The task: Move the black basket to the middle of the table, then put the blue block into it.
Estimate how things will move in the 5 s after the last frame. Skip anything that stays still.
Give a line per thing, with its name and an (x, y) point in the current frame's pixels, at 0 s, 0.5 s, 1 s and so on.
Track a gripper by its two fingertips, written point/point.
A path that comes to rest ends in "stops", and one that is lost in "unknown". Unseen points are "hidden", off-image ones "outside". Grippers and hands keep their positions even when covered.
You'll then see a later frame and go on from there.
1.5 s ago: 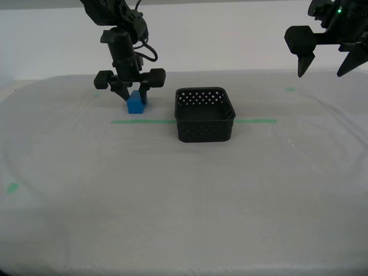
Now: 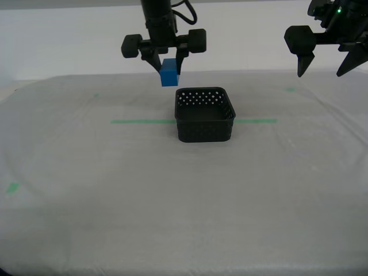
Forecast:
blue block: (170, 72) (179, 86) (189, 99) (198, 112) stops
left gripper: (162, 75)/(179, 75) (170, 83)/(190, 83) (179, 92)/(200, 90) (188, 100)/(211, 98) (168, 85)/(204, 85) (124, 66)/(158, 66) (77, 71)/(111, 69) (75, 75)/(109, 74) stops

